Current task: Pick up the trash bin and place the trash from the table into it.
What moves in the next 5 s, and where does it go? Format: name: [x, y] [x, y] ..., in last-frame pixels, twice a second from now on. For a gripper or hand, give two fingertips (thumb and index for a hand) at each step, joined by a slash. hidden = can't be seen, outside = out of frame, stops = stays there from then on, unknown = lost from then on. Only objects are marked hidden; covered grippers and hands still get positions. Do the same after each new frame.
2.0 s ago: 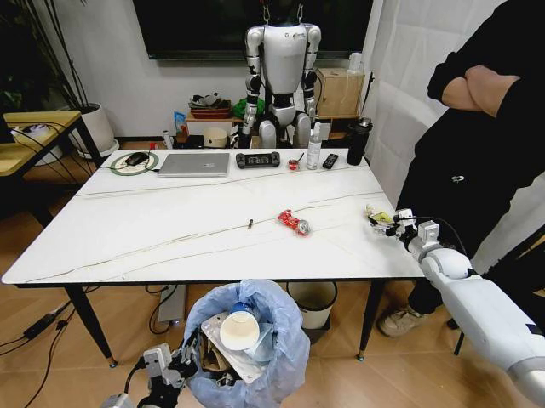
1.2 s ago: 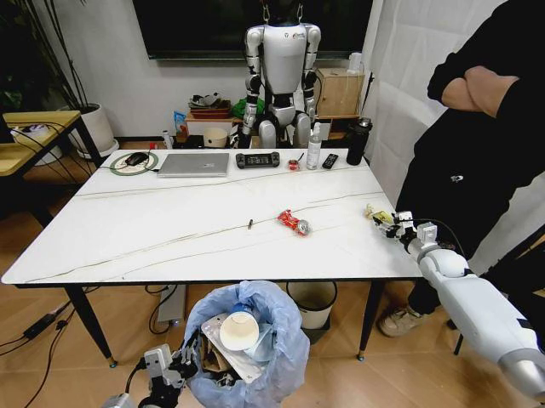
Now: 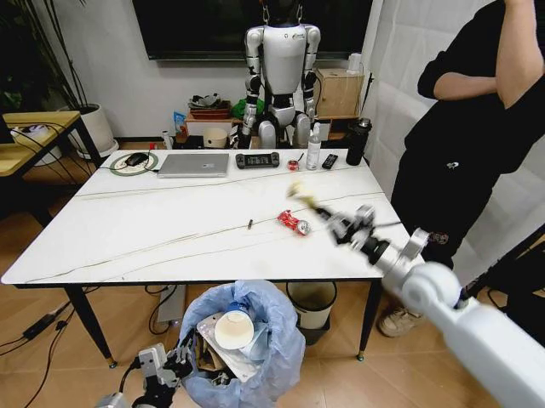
crumpled yellow wrapper: [301, 195] [235, 292] [233, 311] [227, 363] [227, 365] [224, 364] stops
crushed red can: [294, 223] [294, 223] [294, 223] [294, 223] [294, 223] [294, 223] [294, 223] [294, 223] [285, 218] [271, 210] [247, 273]
hand on the left: outside outside outside outside outside [382, 99]/[381, 104] [369, 111]/[366, 113] [355, 123]/[351, 122] [350, 129]/[345, 126] stops
hand on the right: outside outside outside outside [428, 54]/[423, 47] [477, 231]/[480, 239] [490, 234]/[491, 240] [503, 236]/[501, 242] [508, 237]/[504, 243] stops
robot's right gripper: [317, 206]/[317, 206] [237, 320]/[237, 320] [253, 321]/[251, 326] [262, 307]/[249, 336] [302, 225]/[277, 241] [319, 213]/[297, 218] [314, 222]/[292, 227] [310, 225]/[291, 229] [306, 225]/[296, 228] [296, 213]/[286, 217] [233, 318]/[221, 335]

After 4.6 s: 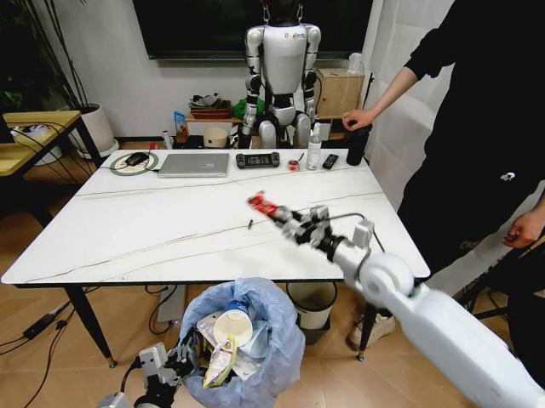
trash bin with blue liner: [242, 344] [241, 344] [240, 345] [236, 348] [218, 348] [215, 347] stops
crumpled yellow wrapper: [221, 361] [220, 364] [217, 367] [211, 372] [196, 373] stops
crushed red can: [268, 208] [242, 289] [225, 341] [221, 351] [206, 352] stops
hand on the right: [507, 238]/[503, 244] [508, 235]/[505, 240] [506, 234]/[504, 239] [502, 236]/[499, 241] [500, 238]/[496, 243] [499, 239]/[495, 244] stops
robot's left gripper: [191, 330]/[191, 330] [190, 331]/[190, 331] [190, 332]/[190, 332] [184, 337]/[184, 337] [165, 339]/[165, 339] [163, 337]/[163, 337] stops
robot's right gripper: [281, 215]/[270, 220] [235, 331]/[223, 350] [251, 329]/[233, 357] [271, 223]/[244, 235] [261, 209]/[234, 215] [263, 215]/[238, 223] [262, 220]/[237, 228] [261, 221]/[237, 229] [261, 222]/[241, 229] [255, 226]/[249, 228] [253, 228]/[253, 228]

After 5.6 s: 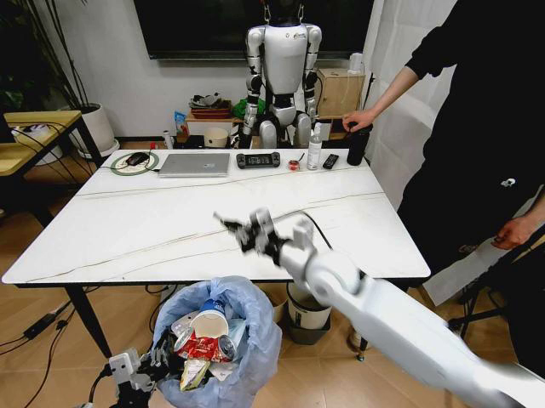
trash bin with blue liner: [217, 343] [218, 341] [219, 341] [223, 342] [229, 346] [230, 352] [225, 353] [226, 352] [229, 356] [228, 359] [222, 362]
crumpled yellow wrapper: [195, 368] [197, 367] [198, 367] [200, 368] [202, 372] [201, 377] [197, 376] [198, 375] [203, 379] [203, 384] [198, 388]
crushed red can: [205, 348] [206, 346] [209, 345] [214, 347] [221, 353] [221, 360] [217, 361] [218, 359] [221, 362] [220, 366] [214, 370]
small dark battery: [218, 218] [195, 320] [205, 320] [214, 321] [222, 325] [225, 332] [221, 334] [221, 334] [225, 340] [223, 345] [218, 349]
hand on the left: [350, 130]/[346, 128] [349, 130]/[344, 128] [350, 130]/[345, 128] [350, 130]/[345, 128] [350, 130]/[345, 128] [349, 131]/[345, 128] [350, 131]/[346, 128] [351, 128]/[347, 126] [352, 123]/[348, 121] [354, 117]/[349, 115] [355, 112]/[350, 109]
hand on the right: [495, 241]/[492, 245] [493, 240]/[490, 244] [494, 240]/[490, 244] [494, 241]/[491, 244] [495, 241]/[492, 245] [496, 242]/[492, 245] [496, 242]/[492, 244] [497, 238]/[493, 243] [500, 233]/[496, 237] [507, 227]/[503, 231] [511, 223]/[508, 226]
robot's left gripper: [165, 333]/[165, 333] [166, 332]/[166, 332] [168, 332]/[168, 332] [171, 332]/[171, 332] [177, 331]/[177, 331] [183, 336]/[183, 335] [178, 332]/[179, 332] [179, 335]/[180, 335] [183, 345]/[183, 345] [183, 353]/[183, 353] [179, 356]/[179, 356]
robot's right gripper: [225, 224]/[225, 224] [211, 324]/[211, 324] [221, 315]/[220, 318] [241, 281]/[225, 300] [367, 226]/[336, 239] [437, 270]/[399, 276] stops

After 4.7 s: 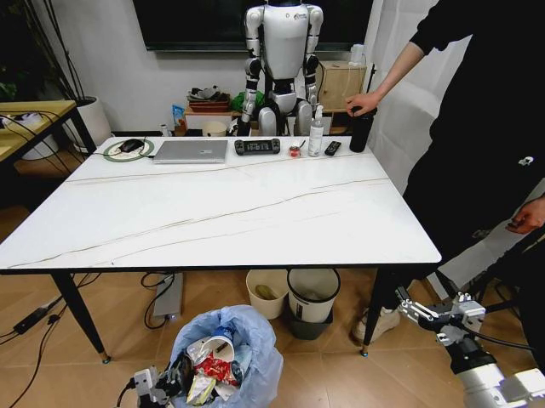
trash bin with blue liner: [226, 360] [219, 363] [215, 362] [212, 369] [210, 376] [205, 371] stops
crumpled yellow wrapper: [201, 387] [196, 388] [194, 385] [193, 388] [192, 396] [189, 391] [190, 388] [190, 388] [190, 388] [196, 392] [196, 392]
crushed red can: [218, 368] [212, 371] [209, 368] [207, 373] [207, 381] [202, 377] [204, 373] [203, 374] [204, 373] [210, 375] [210, 375]
small dark battery: [221, 347] [215, 351] [212, 351] [209, 360] [208, 369] [203, 364] [204, 361] [203, 362] [202, 361] hidden hidden
hand on the left: [354, 115]/[349, 113] [355, 110]/[351, 107] [356, 104]/[351, 102] [361, 100]/[355, 97] [380, 114]/[374, 111] [415, 165]/[417, 173] [442, 168]/[446, 178] [485, 199]/[491, 207] [493, 194]/[501, 203] [497, 192]/[505, 201] [497, 183]/[504, 193]
hand on the right: [510, 224]/[507, 228] [512, 222]/[508, 225] [518, 220]/[515, 224] [527, 213]/[524, 217] [534, 215]/[531, 220] outside outside outside outside outside outside
robot's left gripper: [182, 355]/[182, 355] [176, 360]/[176, 360] [174, 360]/[174, 360] [175, 373]/[175, 373] [174, 378]/[174, 378] [169, 373]/[169, 373] [171, 370]/[171, 370] [170, 372]/[171, 372] [169, 370]/[169, 370] [161, 374]/[174, 366] [122, 356]/[153, 348]

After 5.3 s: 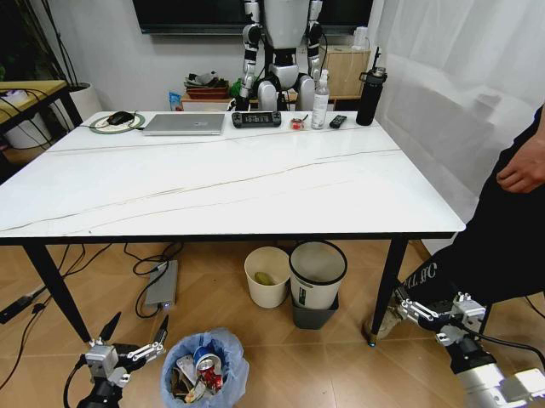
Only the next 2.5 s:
hand on the left: [496, 178]/[503, 188] [515, 183]/[521, 192] [531, 186]/[538, 196] [531, 183]/[538, 194] outside [532, 170]/[534, 178]

